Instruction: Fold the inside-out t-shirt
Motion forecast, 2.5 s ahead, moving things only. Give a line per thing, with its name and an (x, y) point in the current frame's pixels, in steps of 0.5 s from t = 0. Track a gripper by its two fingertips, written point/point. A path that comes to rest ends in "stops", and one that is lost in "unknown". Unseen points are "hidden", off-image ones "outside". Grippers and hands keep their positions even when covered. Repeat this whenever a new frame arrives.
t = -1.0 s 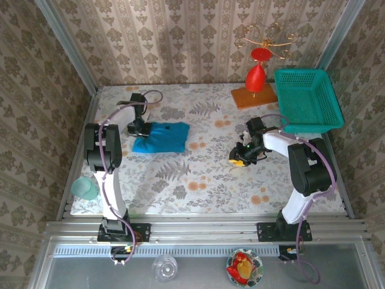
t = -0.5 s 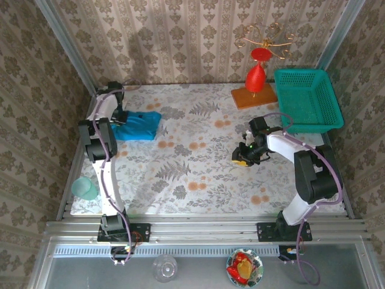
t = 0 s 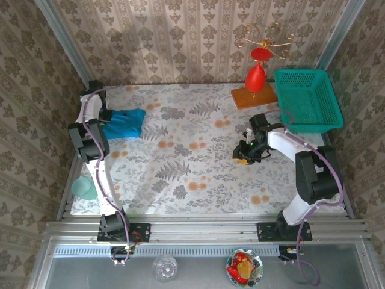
robot's left gripper: (101, 123)/(102, 123) (94, 119)/(104, 121) (94, 112)/(108, 113) (113, 140)/(133, 139) (113, 138)/(134, 137) (121, 137)/(141, 139)
robot's right gripper: (234, 159)/(239, 162) (235, 157)/(241, 159) (239, 148)/(255, 152) (252, 141)/(272, 143) (256, 138)/(277, 137) (257, 135)/(278, 135)

